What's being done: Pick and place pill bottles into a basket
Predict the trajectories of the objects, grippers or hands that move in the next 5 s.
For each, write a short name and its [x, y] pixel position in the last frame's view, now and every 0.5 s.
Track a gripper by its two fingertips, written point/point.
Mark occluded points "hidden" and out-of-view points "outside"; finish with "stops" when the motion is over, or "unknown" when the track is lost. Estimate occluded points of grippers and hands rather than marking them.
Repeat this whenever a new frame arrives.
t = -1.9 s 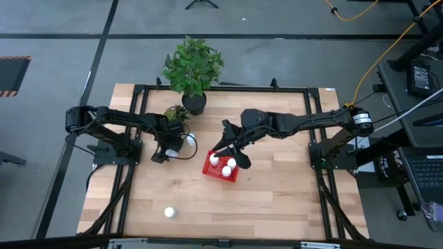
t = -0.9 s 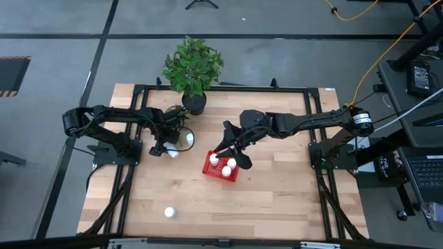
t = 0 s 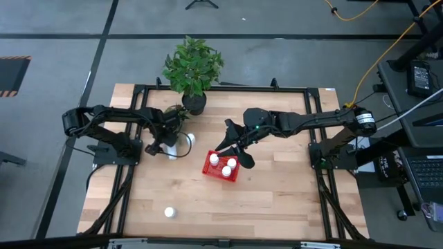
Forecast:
white pill bottle: [172, 151] [171, 152] [172, 152] hidden hidden [193, 148] [207, 140] [215, 130] [217, 125] [217, 125] [220, 134]
robot's left gripper: [169, 142]/[162, 151] [175, 132]/[166, 141] [176, 139]/[165, 146] [178, 146]/[166, 152] [177, 145]/[171, 149] [196, 142]/[193, 149] [209, 135]/[207, 144] [217, 123]/[216, 132] [218, 118]/[217, 127] stops
robot's right gripper: [218, 156]/[216, 152] [218, 156]/[216, 151] [218, 156]/[216, 151] [218, 156]/[216, 151] [218, 156]/[216, 151] [217, 154]/[215, 149] [219, 137]/[217, 129] [218, 136]/[220, 117] [218, 137]/[221, 120] [215, 136]/[217, 120] [216, 131]/[217, 123]

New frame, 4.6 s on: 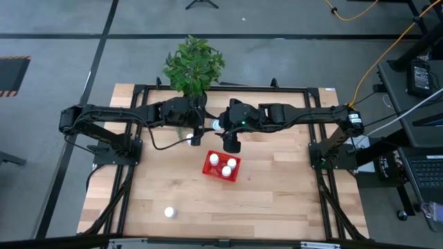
white pill bottle: [217, 125] [220, 136] [224, 146] [228, 157] [226, 158] [223, 160] stops
robot's left gripper: [218, 119]/[217, 128] [217, 120]/[217, 130] [205, 110]/[208, 126] [202, 105]/[205, 121] [202, 106]/[206, 122] [203, 105]/[206, 121] [203, 105]/[207, 121] [204, 106]/[207, 122] [203, 107]/[206, 123] [193, 125]/[194, 139] [189, 131]/[192, 146]
robot's right gripper: [215, 135]/[217, 121] [215, 131]/[217, 123] [227, 144]/[227, 136] [228, 159]/[228, 151] [223, 159]/[223, 152] [222, 162]/[222, 155] [223, 163]/[223, 157] [221, 163]/[221, 156] [217, 162]/[218, 151] [220, 136]/[223, 122] [241, 120]/[247, 107]

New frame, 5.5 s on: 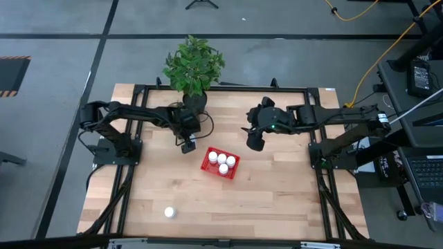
white pill bottle: [190, 140] [190, 140] [201, 153] [205, 164] [209, 164] [210, 165] [209, 165] [209, 166] [208, 167] [208, 167] hidden
robot's left gripper: [193, 135]/[196, 148] [193, 140]/[194, 145] [206, 152]/[203, 159] [209, 162]/[207, 170] [211, 163]/[209, 170] [212, 164]/[210, 171] [212, 162]/[209, 173] [214, 154]/[210, 167] [185, 123]/[189, 137] [172, 109]/[180, 122] [140, 98]/[144, 110]
robot's right gripper: [242, 128]/[247, 115] [240, 128]/[245, 115] [238, 127]/[243, 114] [238, 131]/[242, 118] [239, 138]/[242, 124] [239, 138]/[242, 124] [240, 139]/[242, 124] [241, 150]/[240, 135] [235, 170]/[229, 154] [199, 182]/[190, 166] [188, 182]/[183, 164]

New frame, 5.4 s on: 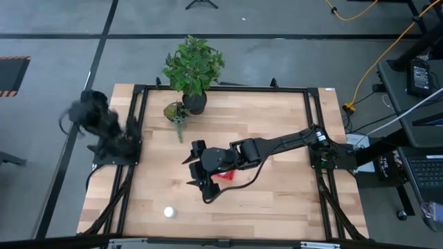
robot's left gripper: [145, 142]/[134, 153] [163, 178]/[154, 187] [156, 190]/[148, 195] [160, 183]/[152, 189] [176, 144]/[171, 149] [177, 134]/[175, 140] [177, 132]/[176, 145] stops
robot's right gripper: [187, 183]/[184, 165] [184, 177]/[182, 158] [183, 175]/[182, 157] [183, 176]/[181, 157] [186, 176]/[184, 157] [186, 175]/[183, 156] [186, 175]/[183, 156] [187, 176]/[184, 158] [178, 200]/[173, 181] [182, 214]/[176, 197] [205, 190]/[201, 171]

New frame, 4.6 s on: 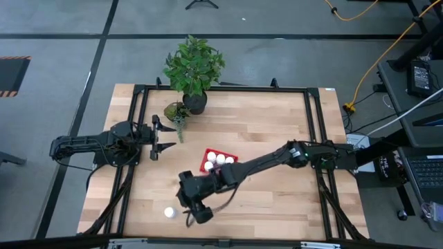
robot's left gripper: [177, 131]/[177, 143] [177, 131]/[177, 144] [177, 130]/[177, 142] [177, 131]/[177, 142] [177, 131]/[177, 142] [177, 131]/[177, 142] [177, 131]/[177, 142] [176, 128]/[177, 140] [162, 115]/[160, 130] [177, 112]/[169, 125] [180, 115]/[172, 126]
robot's right gripper: [184, 214]/[177, 198] [218, 178]/[215, 158] [269, 101]/[269, 85] [281, 130]/[279, 117] [273, 145]/[272, 135] [283, 142]/[282, 133] [279, 147]/[278, 141] [278, 148]/[278, 148] stops

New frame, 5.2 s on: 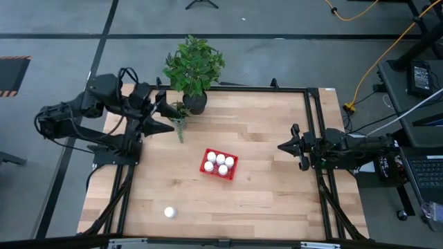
robot's left gripper: [182, 117]/[174, 128] [185, 146]/[176, 157] [172, 160]/[164, 172] [174, 187]/[164, 198] [173, 196]/[162, 213] [174, 202]/[163, 218] [175, 201]/[165, 217] [174, 206]/[166, 219] [175, 206]/[170, 215] [177, 205]/[172, 213] [197, 184]/[193, 191]

